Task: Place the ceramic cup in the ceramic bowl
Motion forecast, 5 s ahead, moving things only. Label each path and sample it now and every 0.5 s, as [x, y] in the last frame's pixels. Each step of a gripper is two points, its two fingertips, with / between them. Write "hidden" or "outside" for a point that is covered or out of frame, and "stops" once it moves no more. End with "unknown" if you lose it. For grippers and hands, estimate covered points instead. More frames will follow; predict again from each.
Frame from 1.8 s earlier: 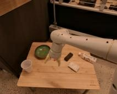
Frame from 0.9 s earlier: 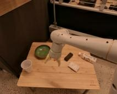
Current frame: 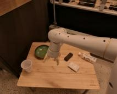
robot's right gripper: [57, 64]/[43, 62] [53, 62]/[40, 60] [48, 58]/[35, 57] [46, 57]/[33, 56] [45, 57]/[32, 56] [42, 57]/[29, 57] [40, 58]/[27, 58] [39, 59]/[26, 59] [38, 60]/[25, 61] [37, 62]/[24, 63] [37, 63]/[25, 64]

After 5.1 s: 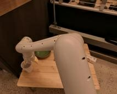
translucent white cup: [27, 66] [27, 66] [27, 66] [28, 65] [30, 60] [33, 53] [36, 47] [38, 46] [39, 45] [40, 46] [40, 47]
robot's right gripper: [37, 63]/[25, 64] [37, 64]/[25, 65] [35, 64]/[27, 65] [33, 63]/[29, 64] [33, 57]/[32, 57] [36, 49]/[35, 49] [39, 44]/[38, 44] [43, 43]/[42, 42] [43, 44]/[43, 44] [45, 46]/[41, 45] [46, 47]/[40, 45]

